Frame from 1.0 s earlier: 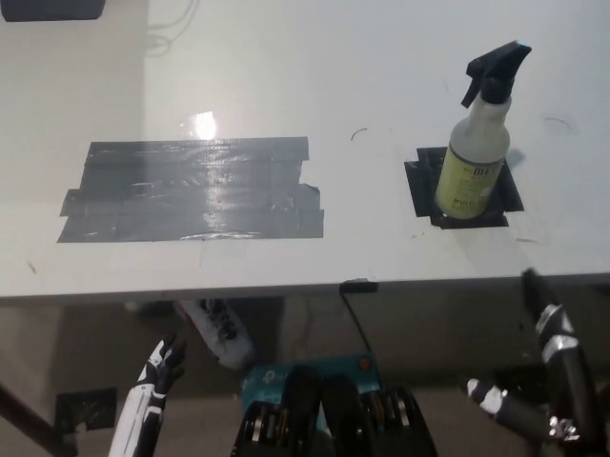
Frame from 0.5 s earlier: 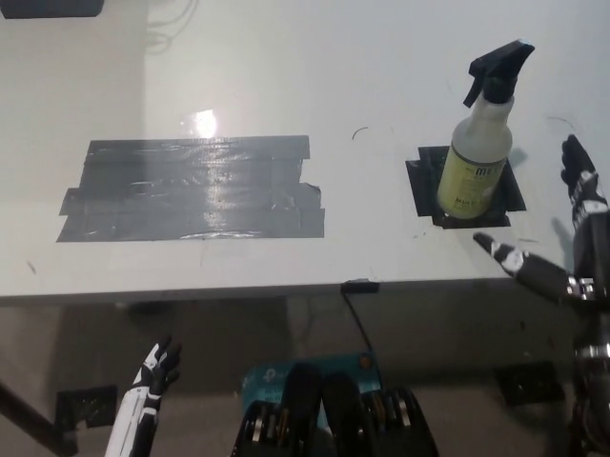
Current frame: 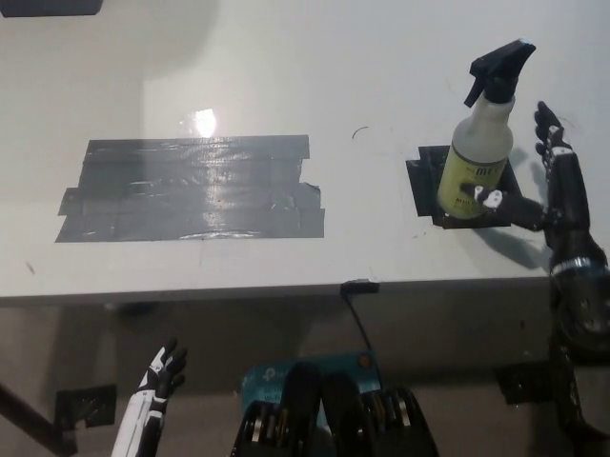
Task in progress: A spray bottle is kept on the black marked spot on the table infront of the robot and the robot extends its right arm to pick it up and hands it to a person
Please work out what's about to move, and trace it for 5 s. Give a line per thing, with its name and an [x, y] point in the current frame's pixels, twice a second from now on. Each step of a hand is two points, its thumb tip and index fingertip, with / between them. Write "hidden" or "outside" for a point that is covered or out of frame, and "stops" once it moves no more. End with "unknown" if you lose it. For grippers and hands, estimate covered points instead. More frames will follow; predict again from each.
spray bottle with yellow-green label: [480, 144] [480, 144] [480, 144] [501, 117] [479, 51] [368, 98] [340, 129] [341, 99] hidden hidden hidden
left robot hand: [163, 348]/[174, 340] [171, 343]/[181, 336] [172, 337]/[182, 329] [172, 333]/[182, 326] [173, 326]/[185, 317] [175, 326]/[187, 318] [184, 328]/[196, 319] [189, 328]/[201, 319] [191, 327]/[203, 320] [189, 328]/[202, 320] [185, 334]/[197, 326]
right robot hand: [461, 187]/[541, 103] [442, 169]/[514, 96] [437, 191]/[496, 142] [455, 159]/[512, 129] [417, 90]/[495, 67] [326, 144]/[385, 108] [313, 164]/[368, 129] [317, 137]/[372, 88] [358, 162]/[417, 68] [433, 278]/[501, 170] [441, 407]/[496, 306]
human hand: outside outside outside outside outside outside [300, 29]/[309, 65] [304, 3]/[307, 31] outside outside outside

